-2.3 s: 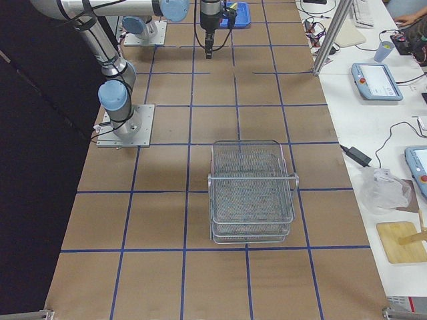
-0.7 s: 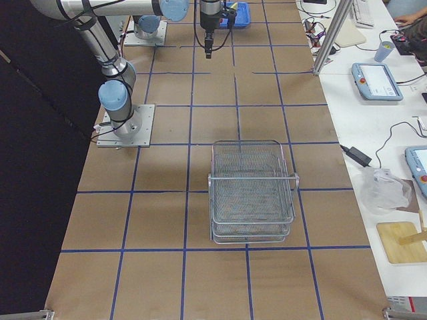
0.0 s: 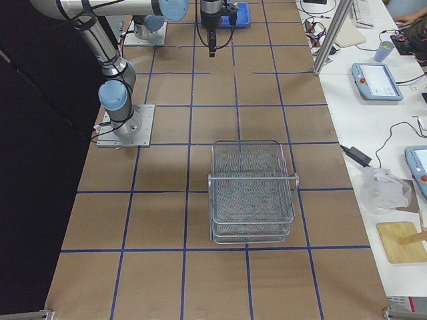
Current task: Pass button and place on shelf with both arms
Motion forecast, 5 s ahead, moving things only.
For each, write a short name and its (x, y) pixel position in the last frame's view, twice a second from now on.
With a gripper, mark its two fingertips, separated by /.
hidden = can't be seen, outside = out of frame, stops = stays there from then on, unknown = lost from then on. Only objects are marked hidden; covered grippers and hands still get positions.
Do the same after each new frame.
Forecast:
robot's left gripper: (225, 7)/(216, 12) (223, 15)/(214, 18) (221, 17)/(215, 20) (222, 16)/(217, 18) (231, 17)/(226, 18) (240, 24)/(233, 24) (234, 35)/(226, 35) (224, 42)/(216, 42) (227, 43)/(219, 44) (229, 43)/(221, 44) (231, 42)/(223, 43)
robot's right gripper: (211, 43)/(212, 57) (210, 41)/(214, 55) (210, 41)/(214, 55) (214, 42)/(218, 56) (215, 35)/(227, 48) (211, 36)/(226, 47) (213, 40)/(229, 49) (216, 44)/(233, 51) (216, 49)/(234, 57) (215, 47)/(233, 53) (216, 42)/(235, 48)

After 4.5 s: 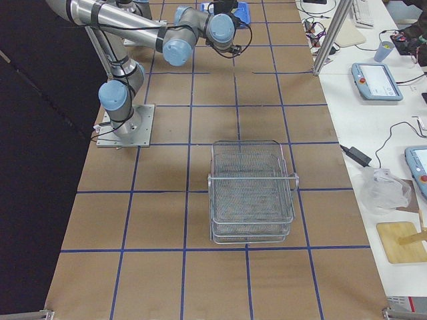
robot's right gripper: (215, 46)/(233, 53) (216, 41)/(235, 47) (219, 40)/(237, 46) (218, 40)/(236, 45) (217, 39)/(235, 44) (216, 38)/(234, 44) (216, 38)/(234, 43) (217, 38)/(234, 42) (219, 37)/(233, 41) (222, 39)/(230, 41) (221, 41)/(229, 43)

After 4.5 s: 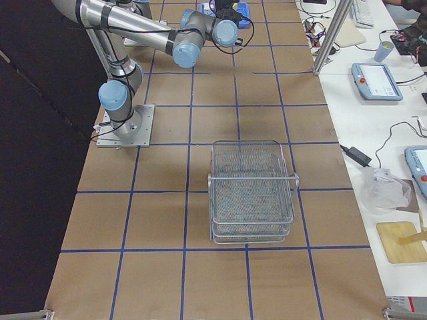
red push button: hidden hidden hidden hidden hidden hidden (248, 130) (248, 140) (247, 143) (245, 146) (243, 148)
robot's left gripper: (232, 40)/(224, 42) (233, 39)/(223, 41) (238, 32)/(221, 36) (235, 24)/(220, 31) (231, 18)/(220, 27) (223, 10)/(215, 19) outside/(207, 9) outside/(212, 6) outside/(214, 4) stops
robot's right gripper: (222, 39)/(230, 41) (221, 41)/(229, 43) (221, 42)/(229, 45) (223, 48)/(232, 51) (234, 69)/(243, 72) (241, 104)/(250, 110) (243, 129)/(251, 135) (244, 138)/(251, 145) (242, 144)/(250, 150) (242, 145)/(250, 153) (237, 139)/(253, 153)

